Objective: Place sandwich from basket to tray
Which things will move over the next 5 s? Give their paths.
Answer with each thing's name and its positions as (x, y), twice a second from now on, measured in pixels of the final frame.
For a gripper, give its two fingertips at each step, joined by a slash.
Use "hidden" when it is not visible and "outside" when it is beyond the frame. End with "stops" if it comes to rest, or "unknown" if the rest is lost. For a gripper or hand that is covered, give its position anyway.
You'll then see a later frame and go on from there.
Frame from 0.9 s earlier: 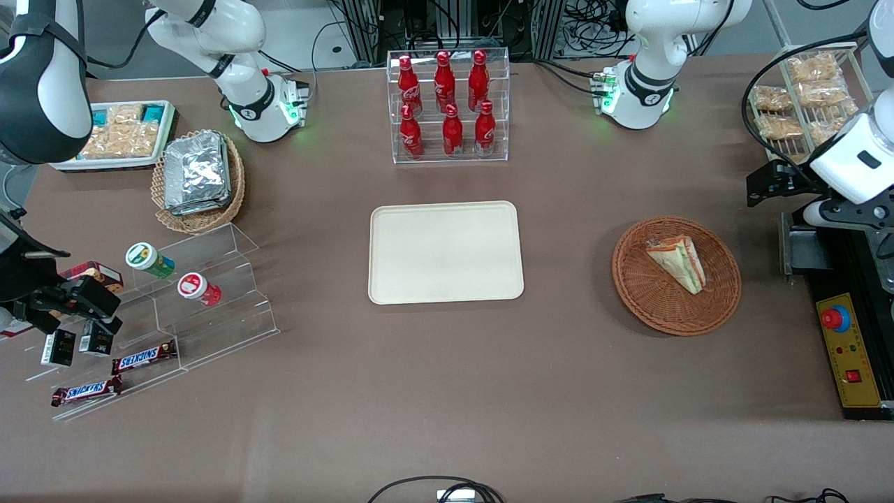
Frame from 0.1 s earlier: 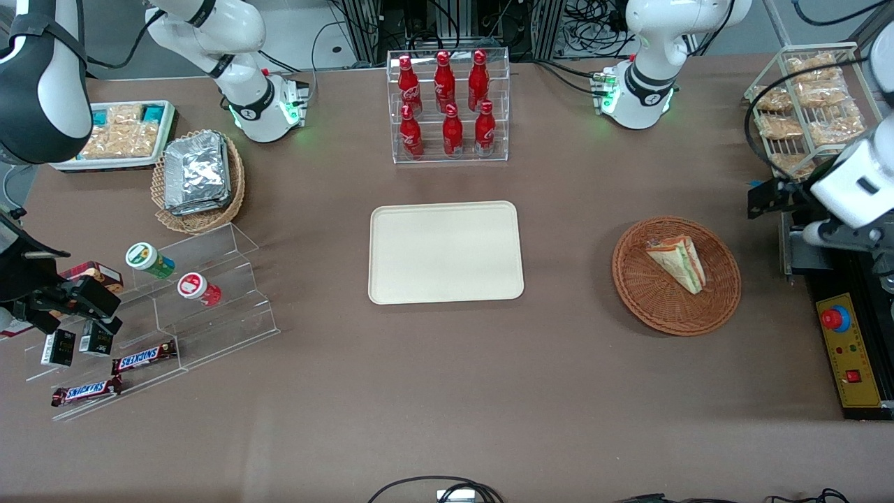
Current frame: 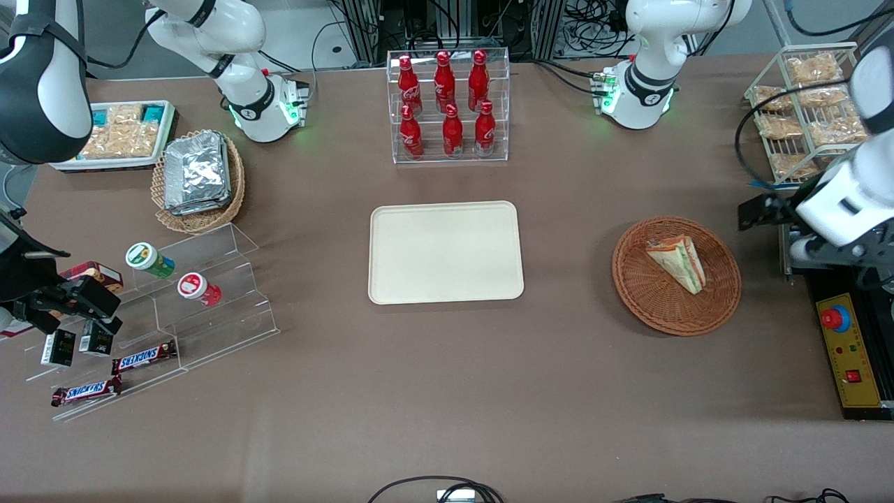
wrapped triangular sandwich: (679, 261) (679, 261) (679, 261) (679, 261) (679, 261) (679, 261) (680, 264) (690, 268) (677, 273) (615, 271) (543, 258)
gripper: (741, 228)/(796, 231) (701, 256)/(746, 251) (677, 262)/(713, 248) (665, 261)/(696, 245) (663, 260)/(693, 243) (667, 263)/(689, 248) (672, 262)/(682, 255) (692, 261)/(699, 257) (677, 265)/(686, 261) (611, 261)/(621, 260) (534, 235)/(543, 236)

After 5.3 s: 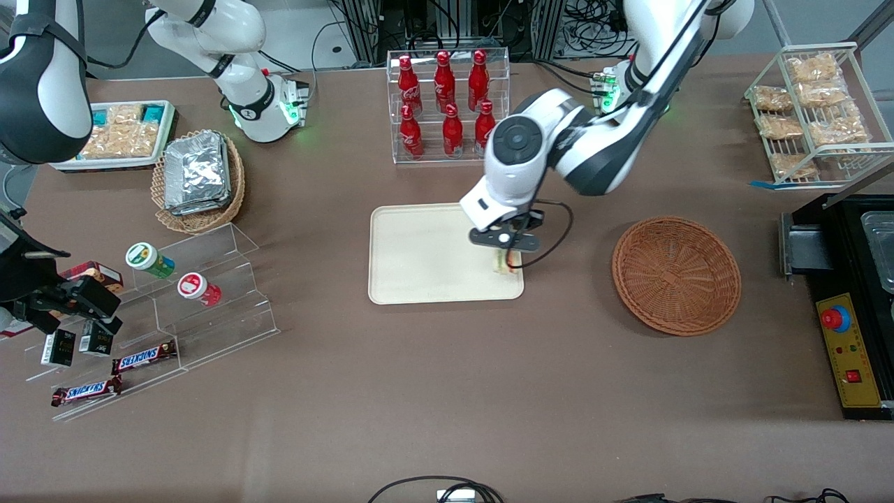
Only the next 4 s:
wrapped triangular sandwich: (506, 247) (484, 243) stops
gripper: (501, 229)/(510, 230) (476, 231)/(484, 232) (478, 231)/(486, 232) (469, 228)/(494, 232) (471, 247)/(510, 247) (553, 277)/(597, 263) (629, 267)/(678, 254) (720, 223)/(777, 218) (754, 190)/(816, 193)

